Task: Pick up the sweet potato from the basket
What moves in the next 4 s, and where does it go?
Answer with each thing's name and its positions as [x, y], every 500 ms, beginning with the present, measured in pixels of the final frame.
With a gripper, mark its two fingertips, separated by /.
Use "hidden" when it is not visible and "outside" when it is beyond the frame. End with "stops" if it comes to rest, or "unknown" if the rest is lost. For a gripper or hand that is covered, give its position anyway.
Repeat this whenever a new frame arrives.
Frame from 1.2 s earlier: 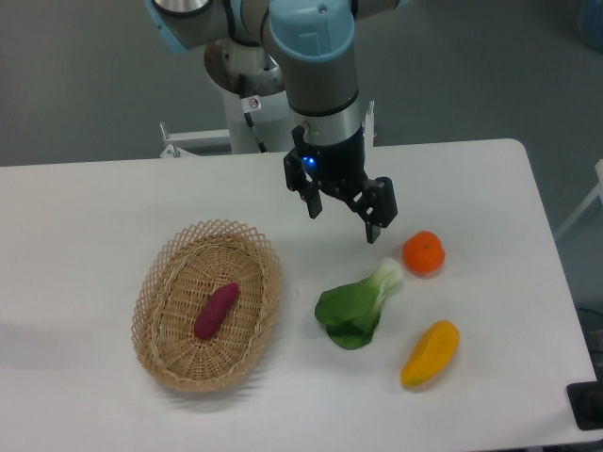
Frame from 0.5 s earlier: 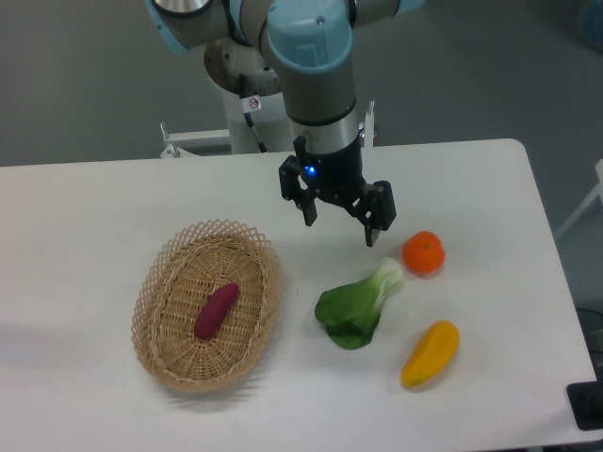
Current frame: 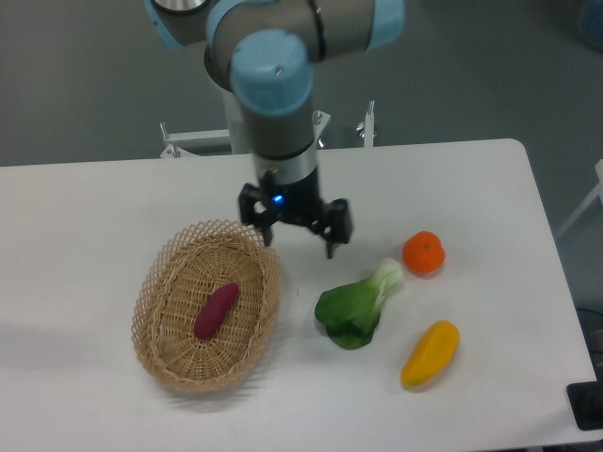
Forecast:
purple sweet potato: [216, 311] [216, 311] [216, 311] [216, 311] [215, 310] [214, 310] [242, 310] [357, 274] [418, 233]
gripper: [327, 251]/[269, 241] [262, 294]/[212, 276] [236, 312]/[191, 291] [232, 315]/[189, 295] [226, 316]/[195, 301] [218, 314]/[203, 307] [247, 312]/[233, 307] [383, 272]/[367, 267] [444, 220]/[428, 213]

